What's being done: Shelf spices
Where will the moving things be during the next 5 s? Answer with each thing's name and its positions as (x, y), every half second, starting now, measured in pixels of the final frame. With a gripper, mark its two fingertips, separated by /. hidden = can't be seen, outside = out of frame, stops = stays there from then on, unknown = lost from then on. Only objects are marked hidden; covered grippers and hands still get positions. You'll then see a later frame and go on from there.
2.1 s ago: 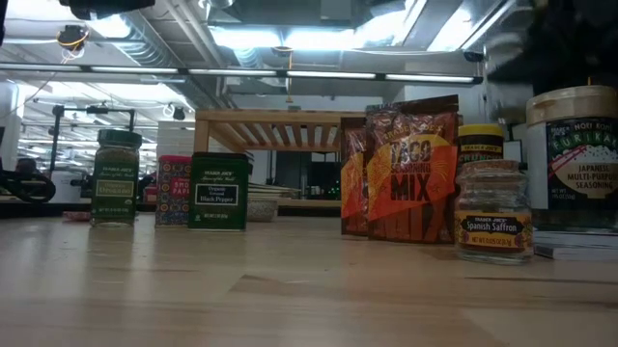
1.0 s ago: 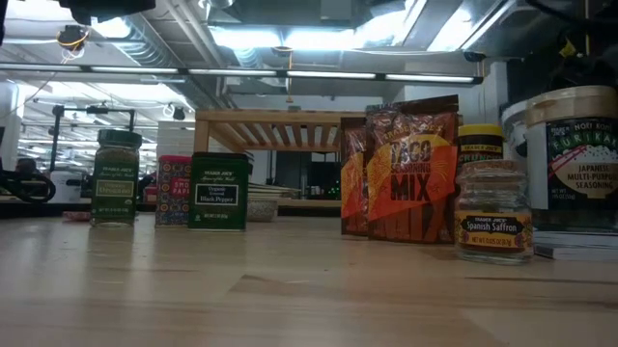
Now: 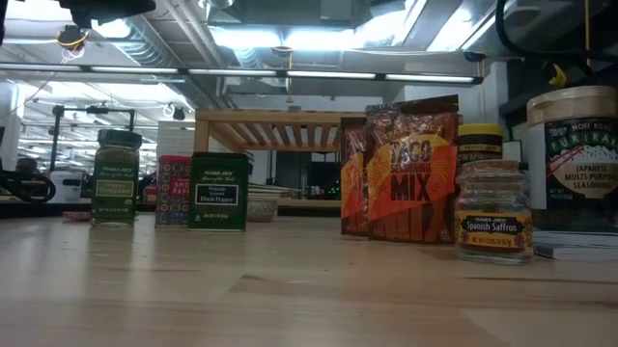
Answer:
robot's left gripper: (156, 4)/outside (156, 4)/outside (156, 5)/outside (156, 2)/outside (156, 2)/outside outside (142, 13)/outside (135, 19)/outside (154, 48)/outside (163, 55)/outside (163, 56)/outside
robot's right gripper: (530, 207)/(523, 214) (527, 204)/(521, 212) (509, 175)/(503, 188) (493, 151)/(491, 162) (494, 67)/(490, 84) (540, 24)/(519, 65) (552, 22)/(528, 72) outside/(495, 48) (480, 36)/(470, 77) (440, 73)/(437, 102) (429, 84)/(426, 112)

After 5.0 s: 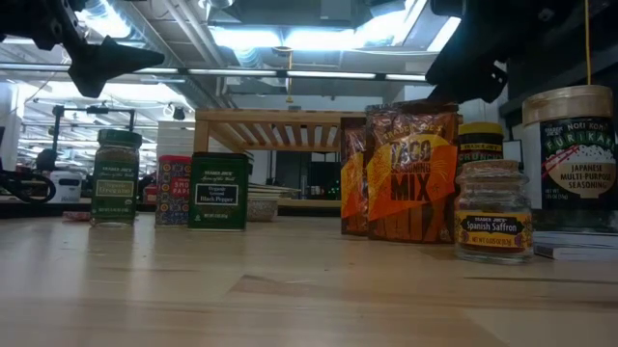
orange taco seasoning packet: (411, 171) (411, 171) (411, 171) (411, 171) (380, 129) (338, 46) hidden (267, 51) (264, 61) (260, 73) (256, 86)
robot's left gripper: (163, 56)/outside (163, 59)/outside (163, 59)/outside (163, 59)/outside (163, 59)/outside (163, 59)/outside (163, 59)/outside (163, 60)/(148, 1) (161, 67)/(147, 10) stops
robot's right gripper: (429, 84)/(426, 112) (433, 86)/(431, 114) (434, 132)/(433, 149) (433, 138)/(433, 142) (406, 93)/(406, 93) outside outside (286, 32)/(286, 32) (284, 61)/(284, 61) (279, 68)/(279, 68) (273, 80)/(273, 80)

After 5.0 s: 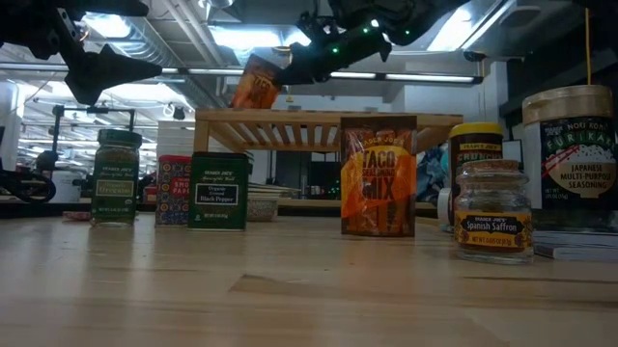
orange taco seasoning packet: (256, 86) (262, 77) (269, 86) (272, 92) (273, 98) stops
robot's left gripper: (161, 68)/(147, 11) (161, 68)/(147, 11) (161, 68)/(147, 11) (161, 68)/(147, 11) (160, 72)/(147, 16) (160, 71)/(147, 16) (160, 72)/(146, 16) (158, 77)/(146, 23) stops
robot's right gripper: (273, 80)/(273, 80) (280, 73)/(280, 73) (283, 77)/(283, 77) (284, 81)/(284, 81) (283, 81)/(285, 80) (280, 72)/(282, 72) (288, 69)/(291, 68) (304, 42)/(306, 41) (360, 34)/(359, 36) (375, 25)/(374, 31) (405, 100)/(401, 106)

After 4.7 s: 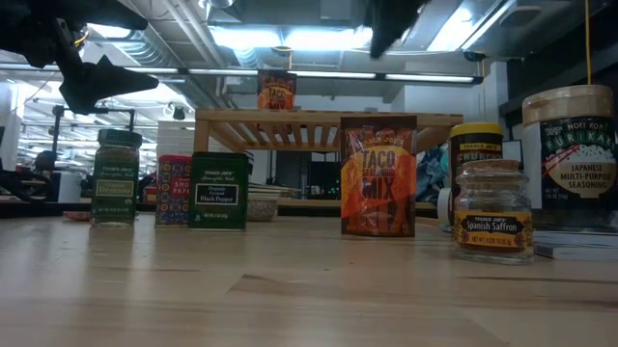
robot's right gripper: (379, 56)/(377, 62) (400, 108)/(396, 113) (408, 106)/(404, 108) (406, 96)/(402, 99) (388, 97)/(385, 100) (389, 97)/(386, 100) (385, 100)/(382, 102) (384, 104)/(382, 106) (383, 112)/(380, 113) (377, 111)/(374, 112) (370, 121)/(367, 123)

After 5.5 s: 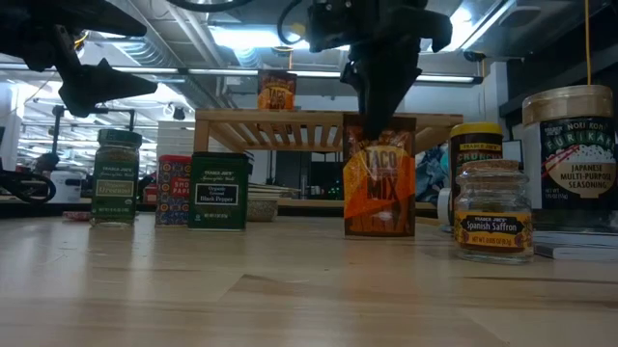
orange taco seasoning packet: (380, 175) (381, 174) (336, 87) (307, 60) (298, 70) (295, 93) (299, 90) stops
robot's right gripper: (372, 140)/(369, 141) (374, 139)/(374, 139) (334, 54)/(334, 54) (310, 37)/(310, 37) (303, 48)/(303, 48) (298, 75)/(298, 75) (301, 63)/(301, 63) stops

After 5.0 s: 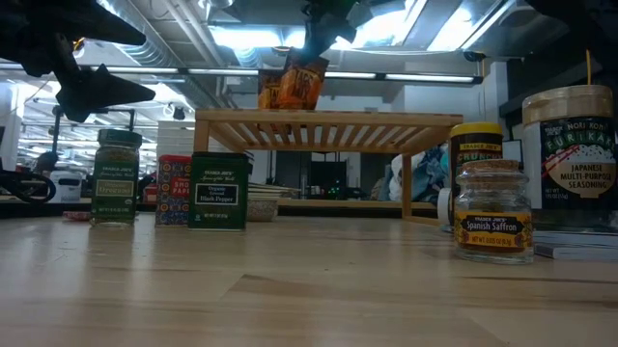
orange taco seasoning packet: (299, 88) (298, 87) (297, 86) (289, 80) (292, 84) (296, 87) (300, 93) stops
robot's left gripper: (154, 92)/(144, 40) (154, 92)/(144, 40) (152, 93)/(144, 37) (152, 93)/(144, 37) (152, 93)/(144, 37) (152, 93)/(144, 37) (152, 94)/(144, 38) (152, 96)/(143, 42) (149, 106)/(141, 57) (147, 113)/(138, 68) (147, 113)/(138, 68)
robot's right gripper: (302, 65)/(302, 64) (303, 65)/(303, 65) (300, 63)/(299, 63) (292, 57)/(292, 57) (296, 61)/(296, 61) (300, 68)/(300, 68) (298, 75)/(298, 75) (296, 79)/(295, 78) (295, 78)/(294, 76) (297, 79)/(293, 75) (300, 69)/(297, 64)

